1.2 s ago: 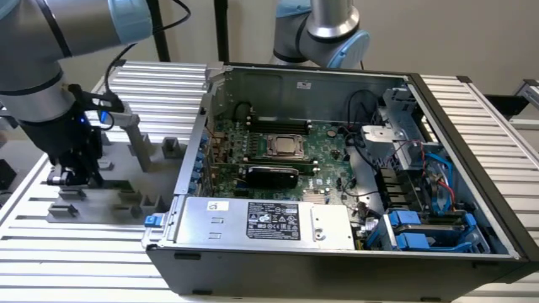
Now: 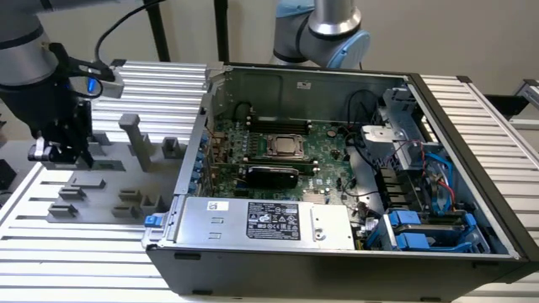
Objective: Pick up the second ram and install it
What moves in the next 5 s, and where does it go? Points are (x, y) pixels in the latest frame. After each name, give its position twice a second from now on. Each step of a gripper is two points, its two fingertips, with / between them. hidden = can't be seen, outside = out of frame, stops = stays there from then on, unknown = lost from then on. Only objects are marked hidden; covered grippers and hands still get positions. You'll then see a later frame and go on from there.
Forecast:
green RAM stick: (83, 165) (88, 155) (93, 146) (98, 136) (106, 128) (120, 121) (134, 115) (147, 108) (161, 102) (178, 104) (196, 106)
gripper: (88, 166)/(88, 166) (86, 158)/(86, 158) (92, 148)/(92, 148) (101, 139)/(101, 139) (111, 128)/(111, 128) (122, 116)/(122, 116) (134, 105)/(134, 105) (150, 104)/(150, 104) (167, 104)/(167, 104) (184, 105)/(184, 105) (202, 107)/(202, 107)

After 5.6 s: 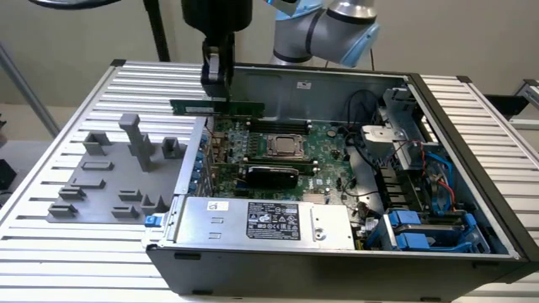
green RAM stick: (217, 108) (233, 111) (250, 112) (264, 113) (275, 113) (279, 113) (281, 113) (282, 116) (283, 119) stops
gripper: (223, 110)/(223, 110) (239, 112)/(239, 112) (254, 115)/(254, 115) (268, 115)/(268, 115) (280, 115)/(280, 115) (284, 114)/(284, 114) (285, 114)/(285, 114) (285, 117)/(285, 117) (286, 121)/(286, 121) stops

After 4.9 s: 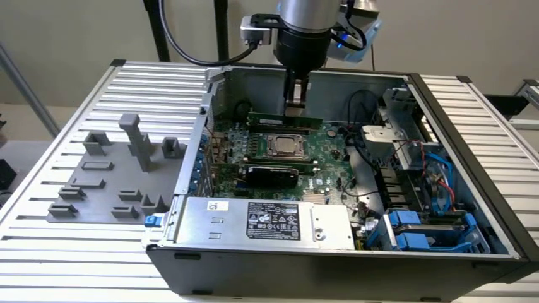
green RAM stick: (285, 120) (284, 122) (284, 123) (284, 125) (284, 127) (283, 130) (283, 134) (283, 137) (282, 141) (282, 144) (281, 148)
gripper: (288, 123)/(288, 123) (288, 123)/(288, 123) (288, 123)/(288, 123) (288, 125)/(288, 125) (287, 129)/(287, 129) (287, 133)/(287, 133) (287, 136)/(287, 136) (287, 140)/(287, 140) (286, 143)/(286, 143) (286, 146)/(286, 146) (285, 149)/(285, 149)

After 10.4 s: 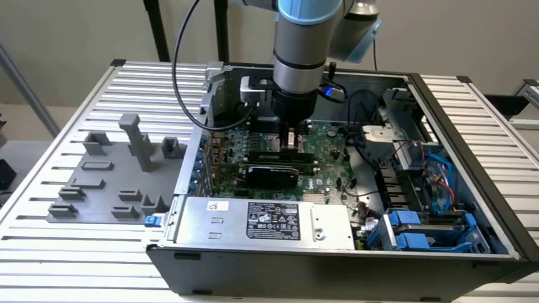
gripper: (285, 157)/(285, 157) (284, 157)/(284, 157) (284, 158)/(284, 158) (284, 158)/(284, 158) (284, 158)/(284, 158) (284, 158)/(284, 158) (284, 140)/(285, 171) (285, 135)/(286, 166) (285, 149)/(285, 150) stops

